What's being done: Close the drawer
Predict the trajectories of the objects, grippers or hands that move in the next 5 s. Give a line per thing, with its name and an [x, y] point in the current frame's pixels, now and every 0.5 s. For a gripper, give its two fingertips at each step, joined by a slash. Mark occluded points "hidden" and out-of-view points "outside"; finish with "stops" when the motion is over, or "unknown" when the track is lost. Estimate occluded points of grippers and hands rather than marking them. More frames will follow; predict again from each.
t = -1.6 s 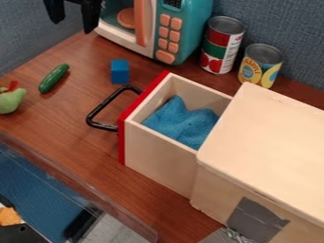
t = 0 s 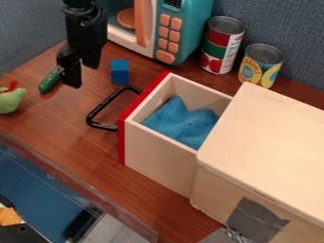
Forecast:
wooden drawer with red front: [176, 128] [176, 128] [181, 130] [194, 136] [208, 143] [224, 149] [231, 153] [237, 156] [245, 159] [252, 163] [254, 164]
black robot gripper: [76, 87]/[93, 68] [76, 106]/[94, 87] [87, 116]/[104, 97] [98, 122]/[112, 105] [109, 130]/[122, 113] [123, 136]/[136, 120] [129, 136]/[143, 121] [135, 135]/[148, 124] [140, 135]/[154, 128] [140, 138]/[156, 136] [129, 122]/[141, 120]

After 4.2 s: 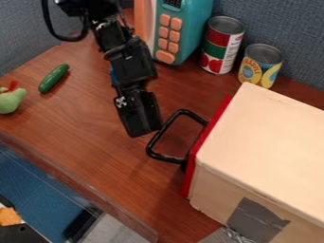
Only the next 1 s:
wooden drawer with red front: [248, 161] [254, 164] [254, 164]
black robot gripper: [142, 135]/[156, 129] [137, 135]/[152, 133] [123, 114]/[134, 111]

